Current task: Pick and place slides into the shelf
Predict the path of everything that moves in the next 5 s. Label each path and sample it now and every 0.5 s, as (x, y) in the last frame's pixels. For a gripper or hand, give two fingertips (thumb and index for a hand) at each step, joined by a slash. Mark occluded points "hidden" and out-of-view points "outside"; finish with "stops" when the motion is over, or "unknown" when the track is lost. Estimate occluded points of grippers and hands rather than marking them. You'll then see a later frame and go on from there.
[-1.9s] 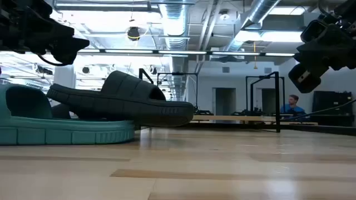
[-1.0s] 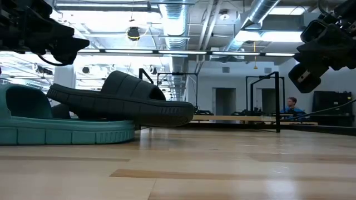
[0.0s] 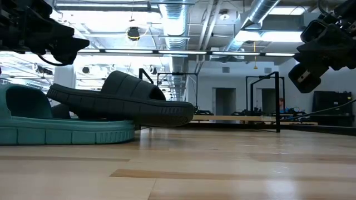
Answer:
robot's left gripper: (88, 43)/(75, 34) (88, 43)/(75, 34) (88, 43)/(75, 34) (88, 43)/(75, 34) (88, 43)/(75, 34) (88, 43)/(75, 34) (88, 43)/(75, 34) (88, 43)/(75, 34) (88, 43)/(75, 34) (88, 41)/(75, 31) outside

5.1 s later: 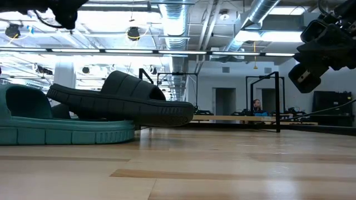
black slide sandal: (121, 102) (121, 102) (121, 102) (121, 102) (121, 102) (121, 102) (126, 101) (139, 82) (168, 32) (175, 4) (171, 3)
robot's left gripper: outside (117, 42)/(104, 34) (122, 65)/(104, 62) (130, 58)/(112, 67) (139, 77)/(118, 92) (146, 72)/(125, 88) (141, 79)/(140, 79) (156, 63)/(156, 63) (179, 12)/(179, 12) outside outside
robot's right gripper: (297, 52)/(293, 57) (297, 52)/(293, 57) (298, 53)/(293, 58) (298, 56)/(294, 61) (299, 60)/(295, 65) (300, 61)/(296, 66) stops

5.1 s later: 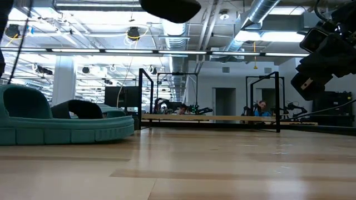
black slide sandal: (170, 2) (180, 23) (181, 45) (173, 66) (169, 77) (165, 88) (163, 96) (163, 100) (163, 103) (164, 104) (165, 106)
robot's left gripper: outside (193, 12)/(193, 13) (186, 37)/(186, 37) (178, 70)/(178, 70) (167, 83)/(167, 83) (165, 85)/(165, 85) (161, 88)/(162, 88) (160, 89)/(160, 90) (160, 89)/(160, 91) (162, 87)/(163, 92) (167, 85)/(166, 90)
robot's right gripper: (301, 65)/(297, 70) (302, 69)/(298, 74) (303, 73)/(299, 78) stops

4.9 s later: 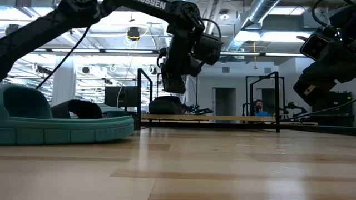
robot's left gripper: (164, 86)/(165, 91) (195, 71)/(193, 73) outside outside outside outside (185, 12)/(185, 12) (188, 47)/(188, 47) (181, 54)/(181, 54) (168, 57)/(168, 57) (174, 52)/(174, 52)

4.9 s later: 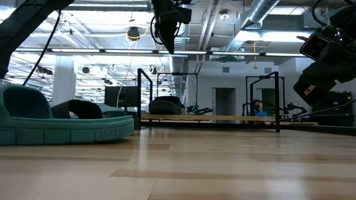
robot's left gripper: (173, 54)/(173, 54) (184, 60)/(184, 60) (199, 70)/(199, 70) (204, 82)/(204, 82) (200, 94)/(200, 94) (197, 95)/(197, 95) (215, 82)/(215, 82) (221, 75)/(221, 75) (217, 78)/(217, 78) (222, 94)/(222, 94) (216, 97)/(216, 97)

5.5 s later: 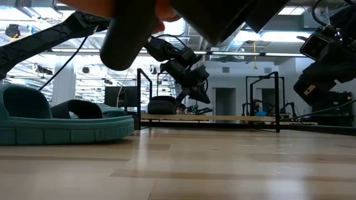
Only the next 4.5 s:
human hand: (162, 8)/(175, 17) (165, 3)/(175, 9) (167, 0)/(175, 4) outside outside outside outside outside outside outside
robot's left gripper: (210, 102)/(210, 102) (210, 103)/(210, 103) (223, 66)/(223, 66) outside (159, 5)/(159, 5) (151, 3)/(151, 3) (130, 27)/(130, 27) (130, 32)/(130, 32) (110, 51)/(110, 51) (76, 60)/(76, 60)

